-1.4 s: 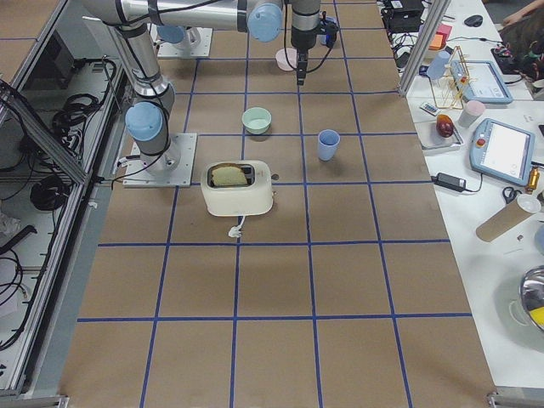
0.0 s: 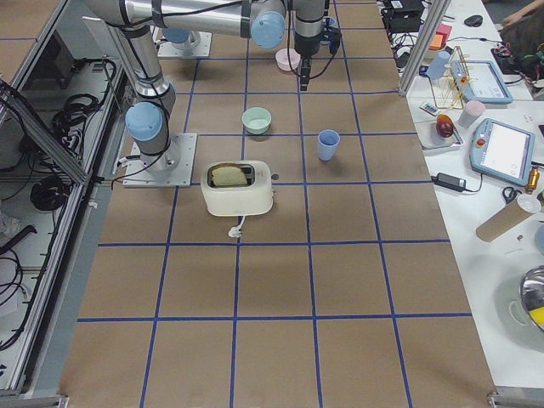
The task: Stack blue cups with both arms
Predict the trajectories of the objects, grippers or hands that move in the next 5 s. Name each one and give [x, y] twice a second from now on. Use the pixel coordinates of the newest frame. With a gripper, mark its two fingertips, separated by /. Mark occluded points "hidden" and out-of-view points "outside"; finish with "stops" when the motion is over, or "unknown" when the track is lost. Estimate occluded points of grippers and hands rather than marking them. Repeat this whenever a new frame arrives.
blue cup: [328, 145] [328, 145] [328, 145] [328, 145] [328, 145] [328, 146] [327, 147] [326, 143] [324, 126] [310, 105] [292, 84]
blue cup: [327, 33] hidden hidden [324, 40] [316, 57] [290, 70] [276, 78] [273, 83] stops
right gripper: [303, 91]/[303, 88] [309, 107]/[309, 103] [331, 130]/[331, 125] [341, 146]/[341, 140] [335, 154]/[335, 147] [332, 161]/[331, 154] [331, 160]/[330, 155] [331, 153]/[330, 149] [328, 133]/[327, 129] [313, 111]/[312, 108] [295, 89]/[294, 86]
left gripper: outside outside outside [326, 38]/[326, 34] [320, 55]/[320, 51] [293, 72]/[293, 68] [282, 79]/[282, 74] [286, 67]/[286, 61] [299, 15]/[299, 11] outside outside

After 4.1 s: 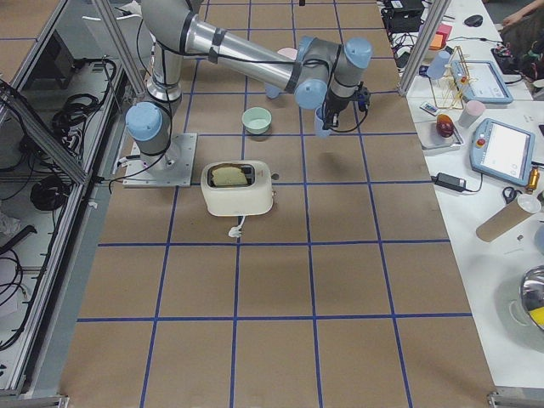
blue cup: [324, 122] [307, 101] [289, 80] [272, 59] [271, 62] [272, 67] [273, 72] stops
right gripper: [327, 129]/[326, 126] [309, 107]/[309, 104] [292, 85]/[291, 82] [274, 63]/[274, 60] [273, 63]/[273, 60] [274, 65]/[274, 61] [275, 68]/[275, 63] [284, 66]/[284, 61] [297, 65]/[297, 60] [306, 66]/[306, 61] [301, 70]/[301, 65]

